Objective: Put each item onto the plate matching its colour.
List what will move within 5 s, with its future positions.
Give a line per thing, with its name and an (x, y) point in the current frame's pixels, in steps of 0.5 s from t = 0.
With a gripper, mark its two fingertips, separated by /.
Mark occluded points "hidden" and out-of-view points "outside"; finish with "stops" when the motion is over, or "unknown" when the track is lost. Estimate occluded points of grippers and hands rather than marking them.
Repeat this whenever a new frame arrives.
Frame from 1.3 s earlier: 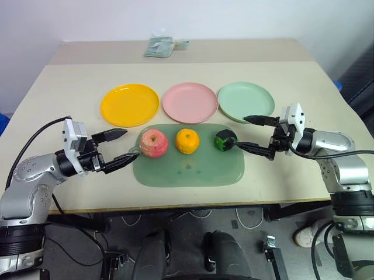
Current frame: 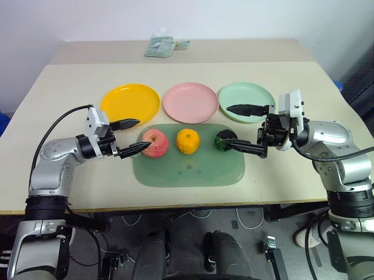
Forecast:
red apple: (154, 143) (155, 142) (164, 125) (176, 115) (186, 106) (188, 106) (188, 106) (188, 106) (188, 106) (184, 107) (183, 107)
orange: (188, 141) (188, 141) (191, 141) (191, 141) (191, 141) (191, 141) (192, 141) (137, 103) (126, 103) (122, 106) (121, 106)
green and black fruit: (226, 141) (226, 141) (228, 141) (228, 141) (229, 141) (230, 141) (230, 141) (230, 141) (230, 141) (227, 141) (233, 123)
left gripper: (140, 121)/(151, 143) (150, 126)/(161, 145) (158, 108)/(172, 124) (167, 85)/(184, 99) (176, 81)/(192, 95) (193, 120)/(198, 143) (192, 129)/(198, 150) (132, 96)/(149, 105) (117, 93)/(135, 97) (136, 113)/(144, 131) (143, 115)/(150, 137)
right gripper: (226, 108)/(221, 141) (227, 108)/(219, 139) (236, 94)/(222, 120) (243, 93)/(225, 115) (244, 100)/(227, 122) (234, 120)/(224, 146) (235, 121)/(225, 148) (222, 94)/(206, 119) (217, 93)/(201, 118) (221, 116)/(208, 138) (230, 107)/(218, 124)

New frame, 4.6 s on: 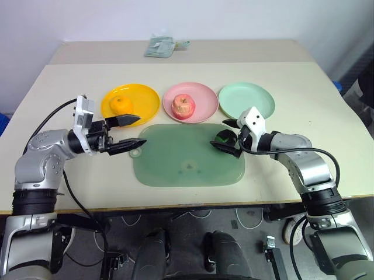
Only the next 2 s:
green and black fruit: (226, 141) (234, 118) (243, 96) (257, 99) (263, 97)
left gripper: (141, 118)/(147, 140) (144, 114)/(151, 136) (147, 110)/(156, 132) (146, 113)/(156, 135) (137, 123)/(149, 145)
right gripper: (222, 121)/(210, 142) (233, 104)/(220, 120) (243, 86)/(230, 97) (255, 85)/(237, 92) (234, 101)/(221, 121)

